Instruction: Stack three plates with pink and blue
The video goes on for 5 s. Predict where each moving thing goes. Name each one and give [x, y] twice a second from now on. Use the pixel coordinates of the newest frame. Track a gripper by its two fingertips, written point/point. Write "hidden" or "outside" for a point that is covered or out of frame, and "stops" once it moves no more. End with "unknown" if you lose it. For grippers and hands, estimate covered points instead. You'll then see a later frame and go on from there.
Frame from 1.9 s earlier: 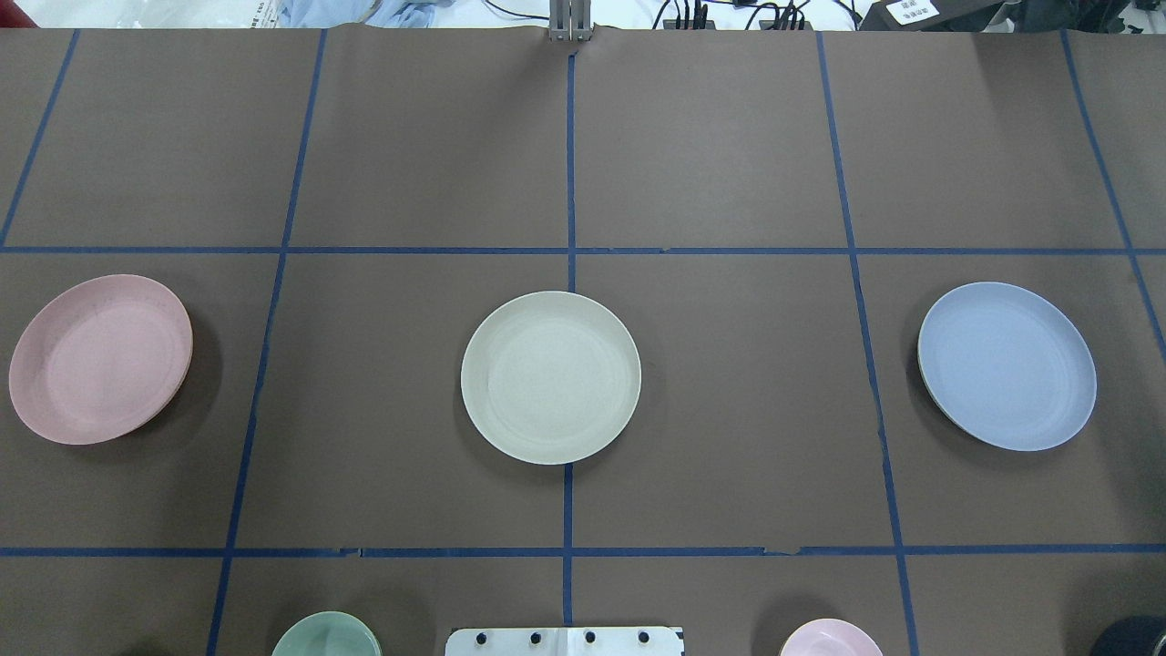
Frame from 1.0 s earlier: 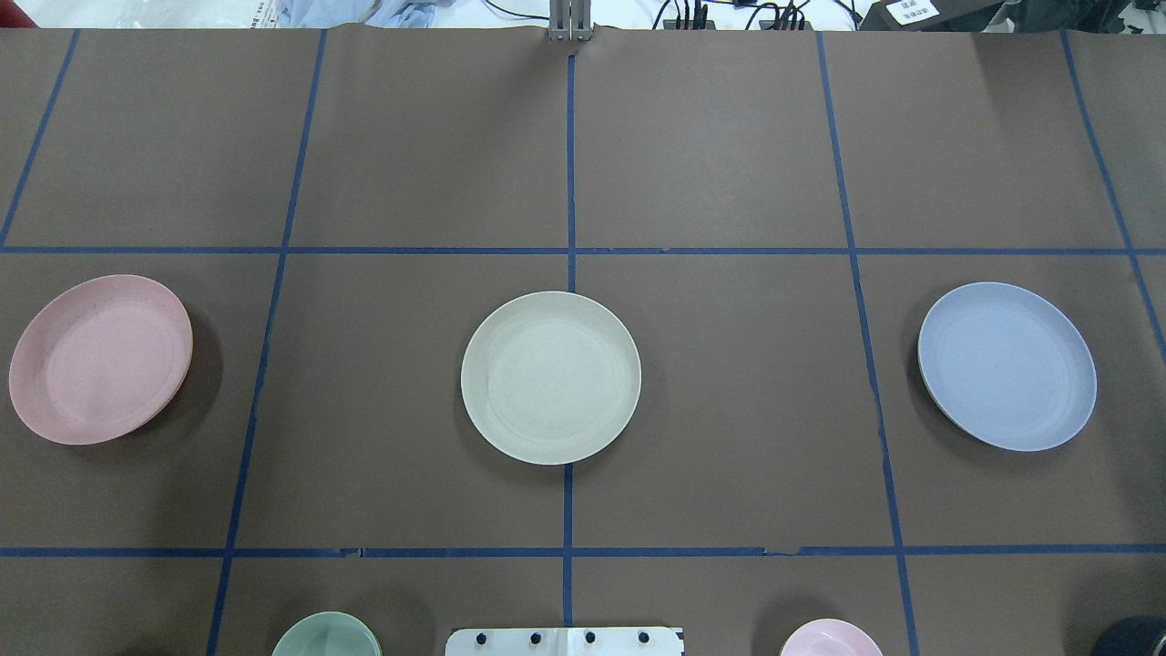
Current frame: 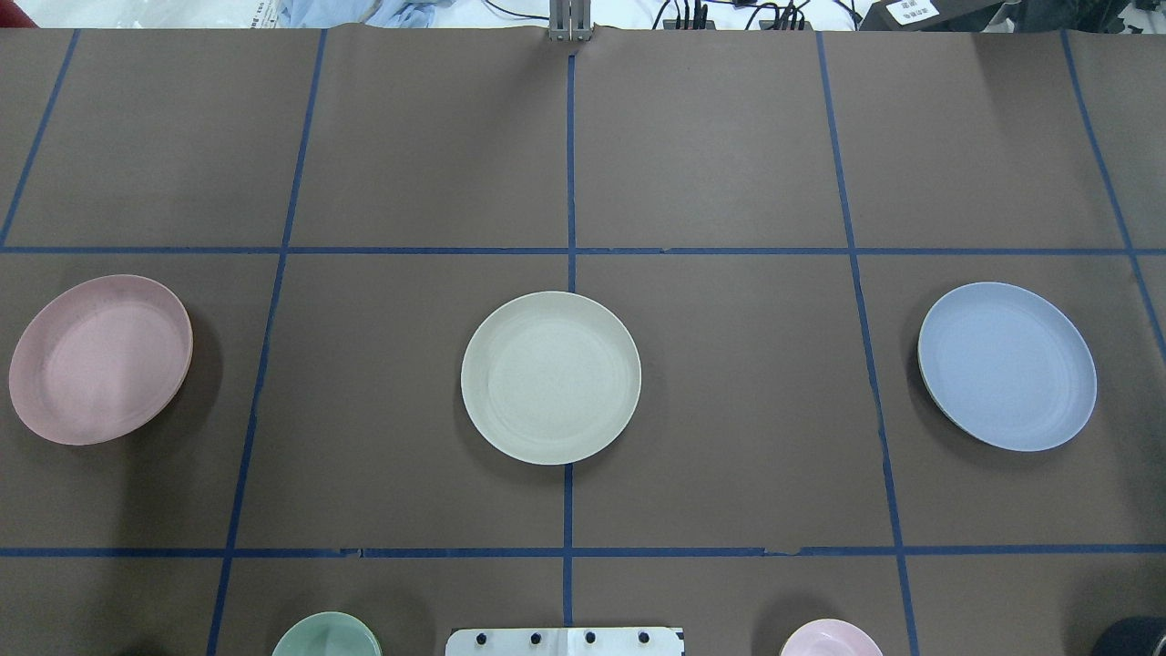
pink plate: [100, 359] [100, 359] [100, 359] [126, 370] [256, 338] [473, 379] [545, 408] [555, 401] [554, 388] stops
robot's left gripper: outside outside/[24, 354] [39, 354]/[76, 365] [68, 360]/[74, 362] [152, 314]/[155, 314] [389, 376]/[393, 375] [467, 414]/[471, 413] [469, 403]/[473, 402] [471, 390]/[485, 387] [453, 378]/[507, 364] [447, 372]/[504, 352]
robot's right gripper: outside outside outside outside outside outside outside outside outside [1140, 310]/outside [1051, 334]/[1106, 333]

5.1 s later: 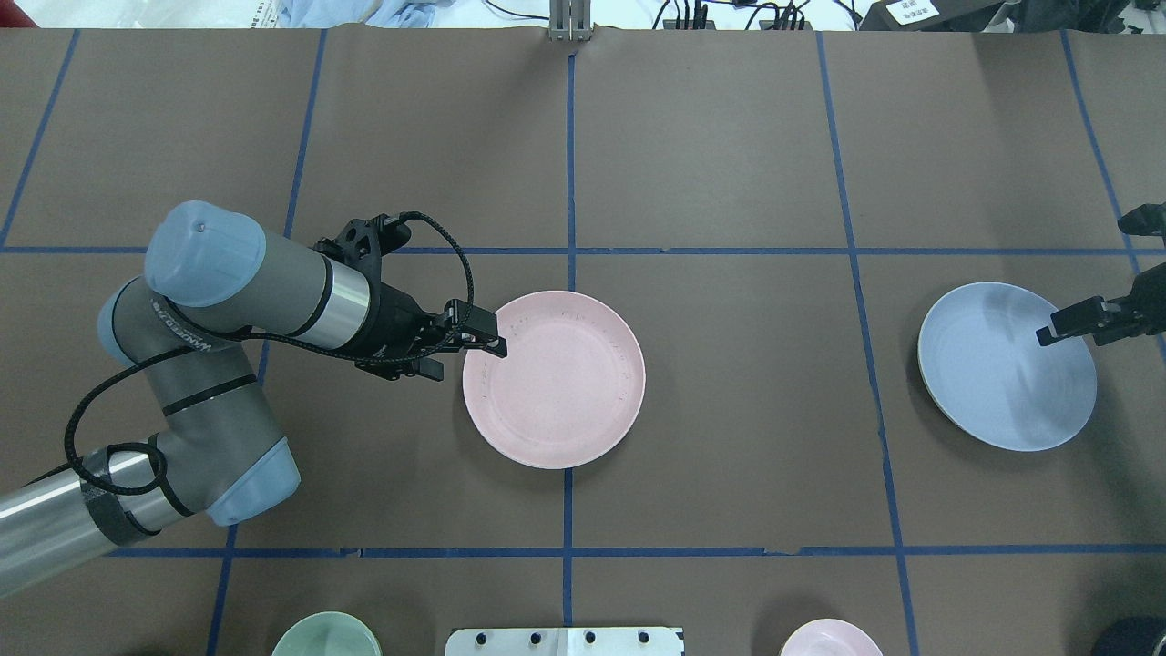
blue plate: [1006, 366] [1004, 366] [992, 358] [912, 318] [779, 282] [691, 320] [604, 358] [554, 379] stops
robot's left gripper: [447, 372]/[504, 351] [447, 371]/[503, 347] [445, 363]/[501, 336] [441, 354]/[498, 326] [418, 323]/[474, 293] [387, 280]/[441, 245] [385, 276]/[439, 240] [377, 271]/[431, 234] [271, 252]/[323, 237] [33, 206]/[84, 222] outside
robot's right gripper: [1046, 340]/[1099, 339] [1056, 351]/[1093, 350] [1076, 354]/[1079, 354] [1024, 308]/[1027, 309] [814, 294]/[817, 295] [644, 356]/[647, 357] [624, 381]/[634, 386] [666, 365]/[720, 391] [860, 290]/[920, 311] [1095, 225]/[1164, 227] outside

